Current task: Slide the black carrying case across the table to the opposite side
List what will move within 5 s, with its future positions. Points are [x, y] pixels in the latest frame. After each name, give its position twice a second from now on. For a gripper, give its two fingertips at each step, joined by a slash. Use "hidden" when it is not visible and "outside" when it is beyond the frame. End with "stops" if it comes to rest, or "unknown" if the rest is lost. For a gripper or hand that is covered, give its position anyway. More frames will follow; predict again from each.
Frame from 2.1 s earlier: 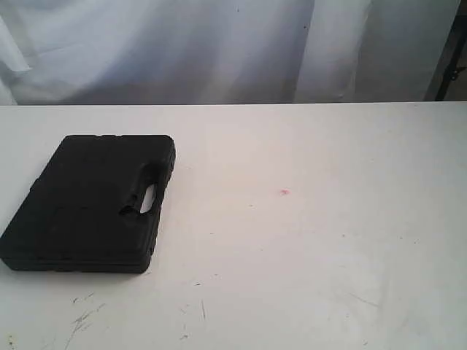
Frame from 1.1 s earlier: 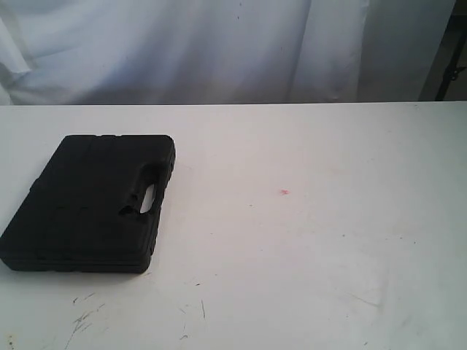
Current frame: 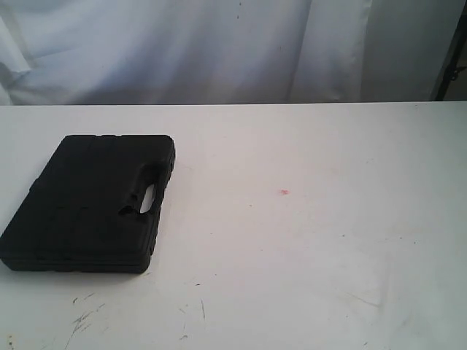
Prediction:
black carrying case: [92, 202] [92, 202] [92, 202] [92, 202] [92, 202] [92, 202] [92, 202] [92, 202] [92, 202] [100, 204] [134, 208]
robot's left gripper: outside [52, 101]/[52, 101] [126, 143]/[126, 143] [147, 177]/[147, 177] [149, 182]/[162, 181] [152, 190]/[168, 190] [153, 193]/[171, 193] [156, 194]/[183, 194] [153, 202]/[179, 202] [165, 203]/[173, 203] [201, 209]/[210, 209]

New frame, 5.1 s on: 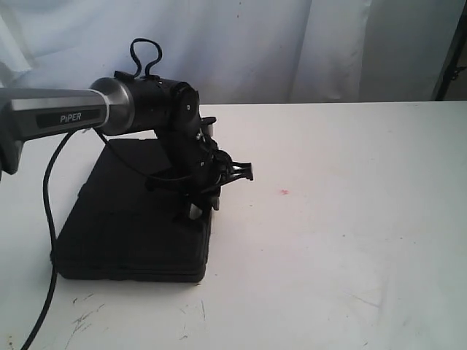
black carrying case: [142, 209] [164, 207] [174, 208] [182, 205] [192, 208] [203, 204] [207, 206] [216, 203] [230, 199] [227, 199] [222, 196]
robot's left gripper: [209, 207]/[218, 206] [231, 205]/[239, 204] [241, 205]/[249, 204] [249, 201]/[257, 199] [260, 205]/[269, 203] [270, 199]/[278, 197] [273, 203]/[281, 202] [284, 199]/[293, 197] [299, 192]/[308, 190] [293, 192]/[323, 180] [280, 184]/[308, 171]

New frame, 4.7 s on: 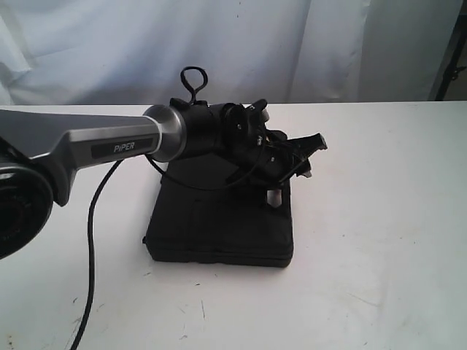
robot's left gripper: [284, 187]/[313, 174] [281, 178]/[299, 171] [266, 169]/[278, 168] [227, 109]/[227, 109] [123, 105]/[123, 105] [28, 136]/[28, 136] outside outside outside outside outside

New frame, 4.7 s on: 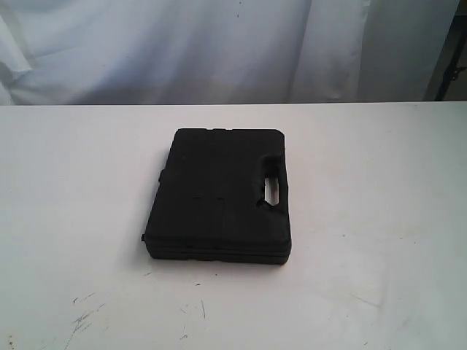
robot's right gripper: outside outside outside outside outside outside outside [452, 169]/[452, 169] [388, 144]/[388, 144] [316, 157]/[330, 158] [279, 159]/[304, 162]

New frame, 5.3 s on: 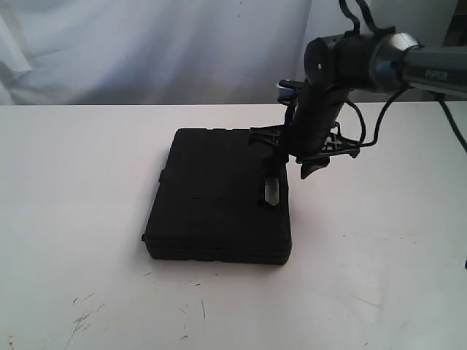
black carrying case: [222, 195] [222, 195] [223, 195] [260, 198] [291, 200] [319, 200] [340, 198] [352, 196] stops
robot's right gripper: [277, 171]/[301, 174] [276, 185]/[294, 188] [281, 189]/[290, 190] [313, 191]/[322, 190] [342, 187]/[352, 186] [366, 192]/[377, 191] [399, 189]/[410, 188] [395, 187]/[409, 186] [401, 134]/[422, 135] [423, 50]/[423, 50] outside

